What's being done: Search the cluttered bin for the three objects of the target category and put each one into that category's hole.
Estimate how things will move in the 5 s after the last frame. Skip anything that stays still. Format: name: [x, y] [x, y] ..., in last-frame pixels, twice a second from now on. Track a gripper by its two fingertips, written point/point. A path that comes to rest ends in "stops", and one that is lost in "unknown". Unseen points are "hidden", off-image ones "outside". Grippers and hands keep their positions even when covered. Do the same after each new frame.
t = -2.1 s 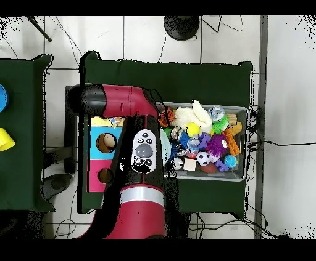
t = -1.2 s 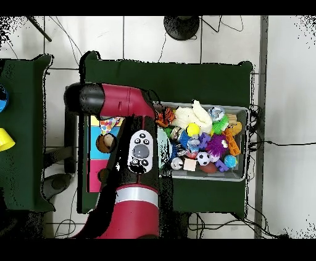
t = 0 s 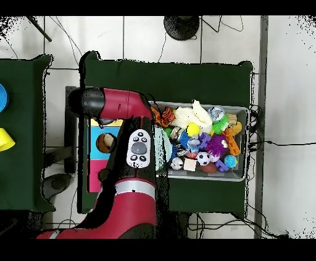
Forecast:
gripper: [109, 110]/[109, 110] [110, 108]/[110, 108] [109, 106]/[109, 106] [107, 112]/[107, 112] [106, 112]/[106, 112] [104, 113]/[104, 113] [105, 113]/[105, 113] [100, 114]/[109, 108] [100, 104]/[109, 98] [100, 101]/[106, 96] [102, 96]/[102, 96]

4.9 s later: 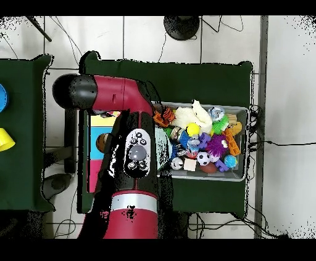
polka-dot cloth: [104, 106] [105, 106] [109, 107] [110, 107] [108, 106] [108, 105] [111, 107] stops
gripper: [102, 97]/[102, 97] [104, 96]/[104, 96] [107, 96]/[116, 90] [108, 97]/[117, 91] [104, 98]/[114, 92] [106, 92]/[106, 92] [119, 93]/[119, 93] [126, 98]/[126, 98] stops

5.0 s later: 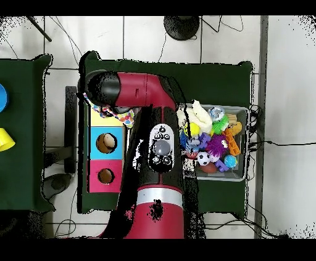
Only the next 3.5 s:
gripper: [124, 99]/[124, 99] [124, 105]/[124, 105] [122, 111]/[122, 111] [119, 111]/[119, 111] [113, 109]/[113, 109] [106, 106]/[106, 106] [107, 106]/[107, 106] [108, 104]/[108, 104]

